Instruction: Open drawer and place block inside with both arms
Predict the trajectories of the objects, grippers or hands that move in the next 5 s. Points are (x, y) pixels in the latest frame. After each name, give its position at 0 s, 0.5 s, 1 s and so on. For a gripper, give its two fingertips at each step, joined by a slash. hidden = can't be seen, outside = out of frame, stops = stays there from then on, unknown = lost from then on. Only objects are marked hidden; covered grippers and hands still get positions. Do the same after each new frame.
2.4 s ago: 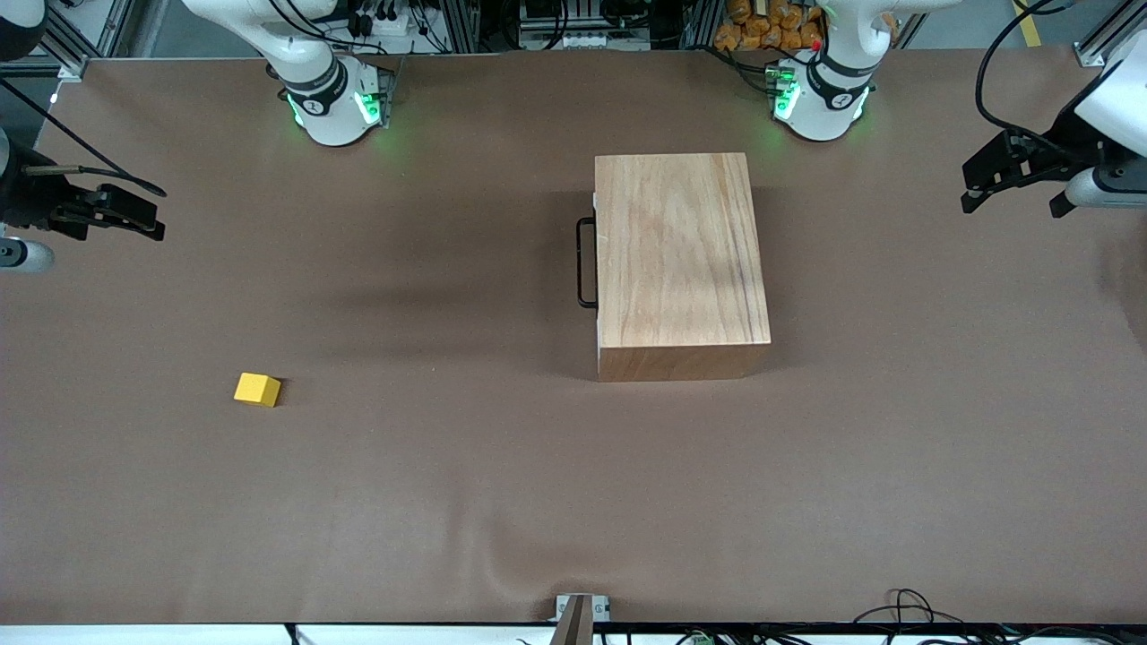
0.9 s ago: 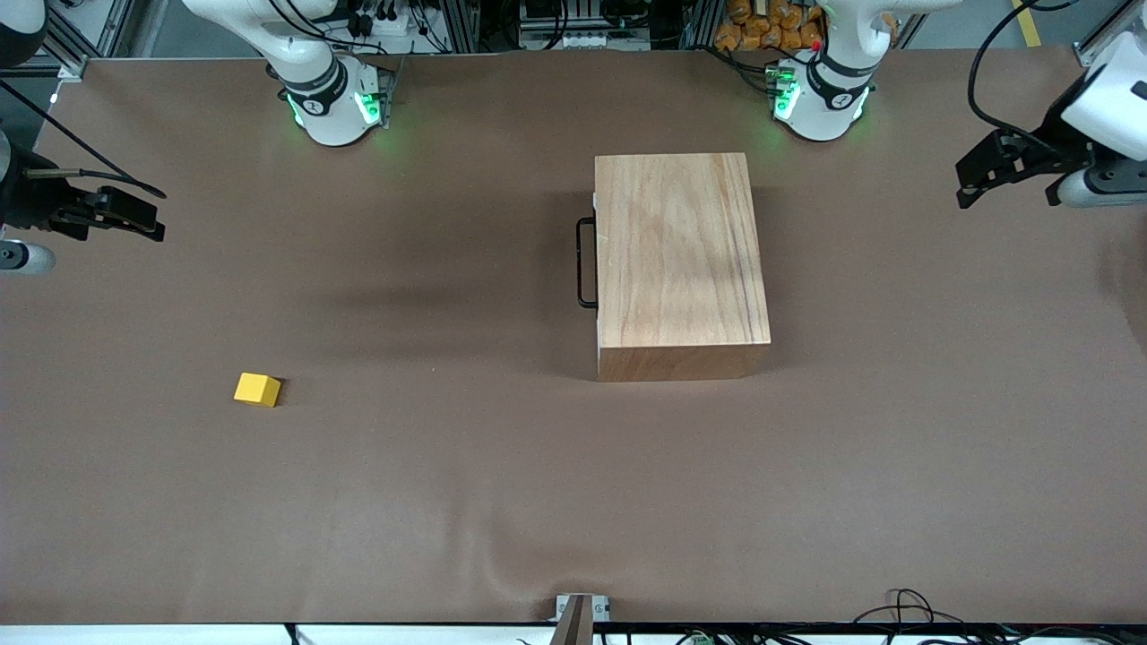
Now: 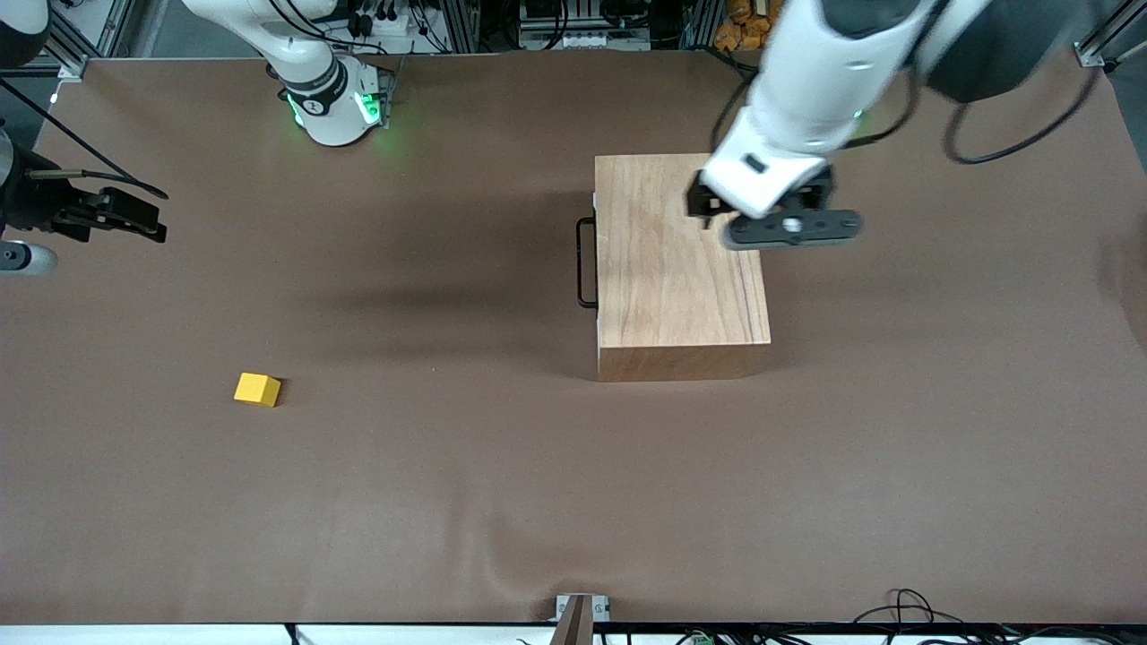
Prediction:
wooden drawer with black handle: (670, 263) (670, 263) (670, 263) (670, 263) (670, 263) (670, 263) (670, 263) (669, 263) (663, 263) (648, 263) (635, 263)
robot's left gripper: (703, 222)/(774, 217) (592, 228)/(656, 217) (523, 229)/(581, 217) (515, 242)/(567, 232) (537, 256)/(584, 247) (543, 261)/(588, 253) (540, 265)/(585, 259) (537, 267)/(581, 262) (527, 265)/(572, 262) (512, 261)/(558, 260) (501, 255)/(547, 256)
robot's right gripper: (92, 235)/(162, 235) (92, 235)/(162, 235) (91, 235)/(162, 235) (92, 235)/(162, 235) (92, 237)/(163, 237) (93, 237)/(163, 237) (93, 237)/(163, 237) (94, 237)/(164, 237) (96, 237)/(166, 237) (105, 248)/(172, 248) (139, 283)/(201, 284)

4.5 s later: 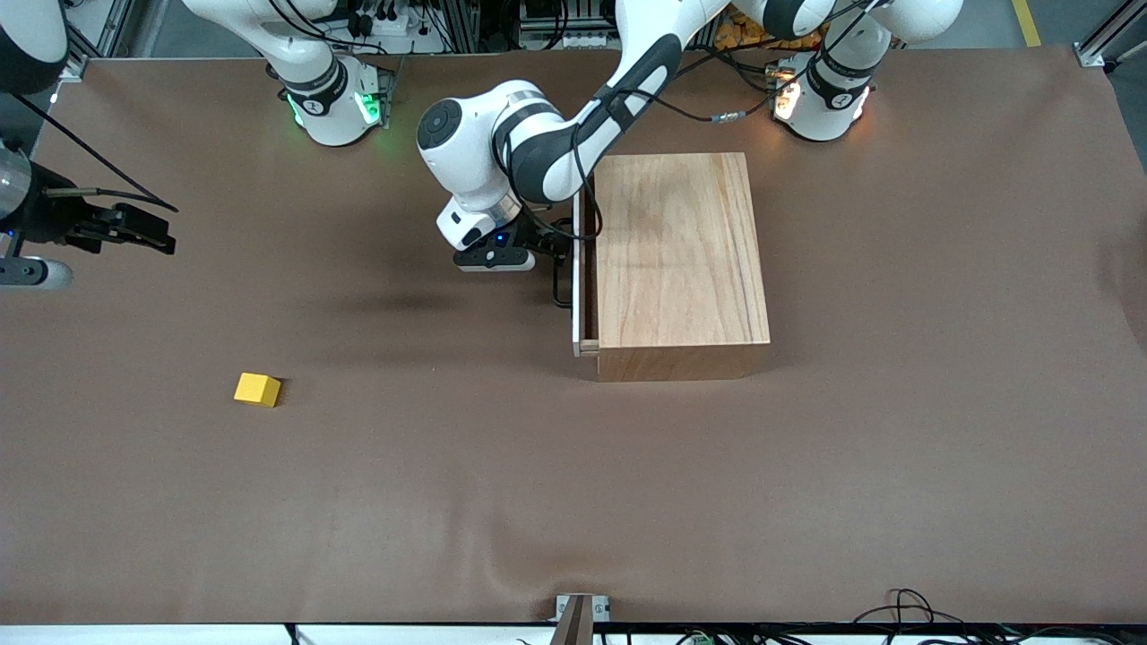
yellow block: (258, 389) (258, 389) (258, 389) (258, 389) (258, 389) (258, 389) (259, 389) (262, 383) (289, 340) (425, 295) (532, 256)
wooden drawer with black handle: (649, 263) (636, 263) (619, 263) (599, 263) (591, 263) stops
robot's left gripper: (513, 262)/(559, 261) (501, 255)/(547, 256) (486, 246)/(532, 249) (467, 236)/(512, 244) (443, 224)/(490, 235) (445, 201)/(507, 210) (633, 226)/(709, 212) (849, 241)/(928, 215) (968, 222)/(1050, 197) (1032, 199)/(1115, 183) (1044, 182)/(1128, 170)
robot's right gripper: (104, 247)/(171, 247) (137, 282)/(200, 283) (142, 294)/(201, 298) (182, 336)/(233, 342) (198, 361)/(242, 370) (236, 387)/(281, 391) (244, 391)/(279, 395) (248, 387)/(274, 390) (265, 342)/(295, 342) (411, 296)/(444, 294) (505, 267)/(536, 263)

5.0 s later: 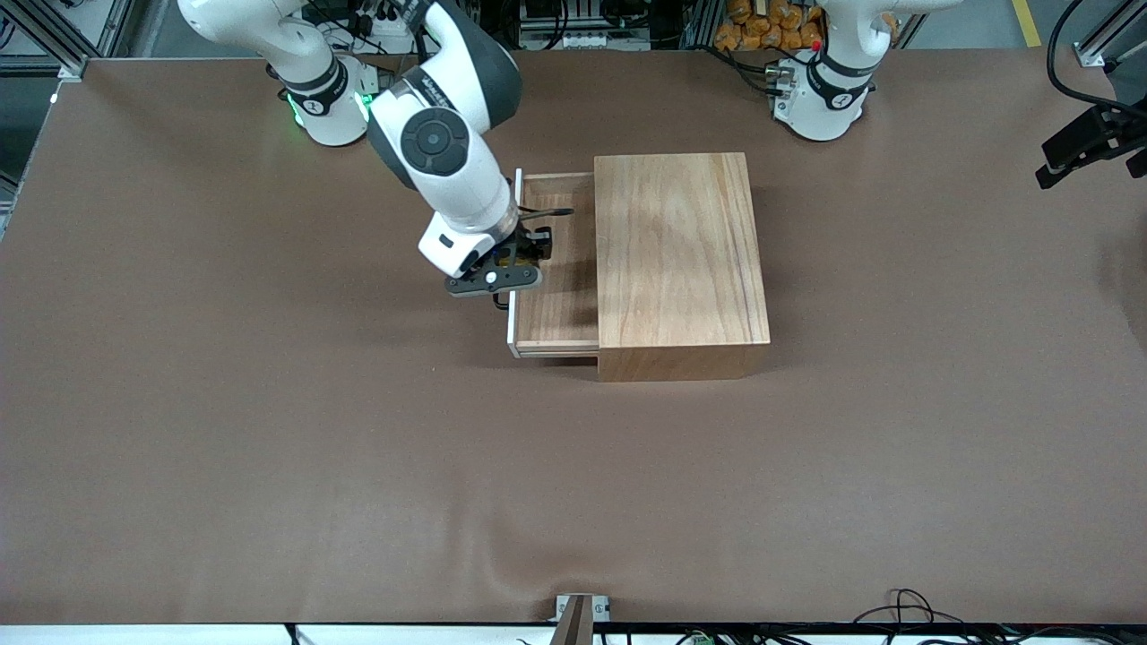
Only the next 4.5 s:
yellow block: (530, 256) (554, 254) (563, 253) (560, 262) (558, 271) stops
robot's left gripper: (1044, 182)/(1128, 170) (1025, 187)/(1110, 178) (1020, 191)/(1104, 182) (1016, 192)/(1099, 184) (1013, 192)/(1096, 184) (1010, 191)/(1093, 184) (1005, 178)/(1090, 172) (998, 165)/(1083, 160) (997, 169)/(1080, 163) (1005, 174)/(1087, 167)
robot's right gripper: (503, 267)/(534, 263) (524, 272)/(555, 268) (532, 268)/(564, 264) (528, 271)/(579, 264) (482, 279)/(538, 275) (339, 297)/(399, 292) (223, 279)/(286, 274) (98, 233)/(164, 227) (53, 203)/(123, 201) (56, 204)/(128, 205)

